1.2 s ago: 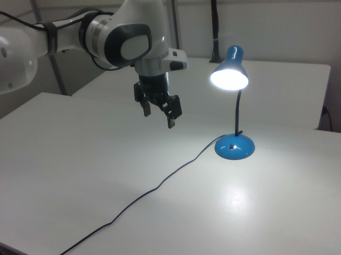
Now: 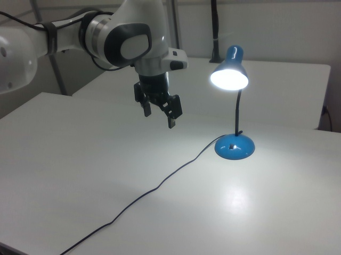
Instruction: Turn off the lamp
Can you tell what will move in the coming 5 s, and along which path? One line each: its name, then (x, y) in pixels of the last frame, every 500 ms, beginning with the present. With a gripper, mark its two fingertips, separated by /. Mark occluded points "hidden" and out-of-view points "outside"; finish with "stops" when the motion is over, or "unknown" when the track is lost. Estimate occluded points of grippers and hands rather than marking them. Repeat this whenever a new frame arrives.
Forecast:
gripper: (172, 126)/(150, 116) (172, 126)/(150, 116) (172, 126)/(150, 116) (172, 126)/(150, 116) (172, 126)/(151, 116) (174, 124)/(163, 121) (184, 127)/(184, 127) (212, 136)/(212, 136) (224, 140)/(224, 140) (230, 146)/(230, 146) (233, 147)/(233, 147)

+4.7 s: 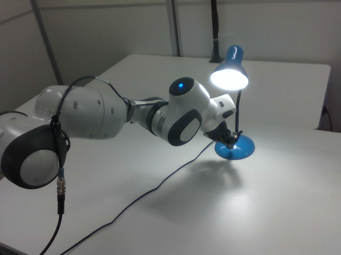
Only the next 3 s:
gripper: (232, 147)/(232, 147) (233, 147)/(233, 147) (233, 147)/(233, 147) (233, 148)/(233, 148) (231, 147)/(231, 147) (179, 128)/(174, 126) (142, 115)/(119, 106)

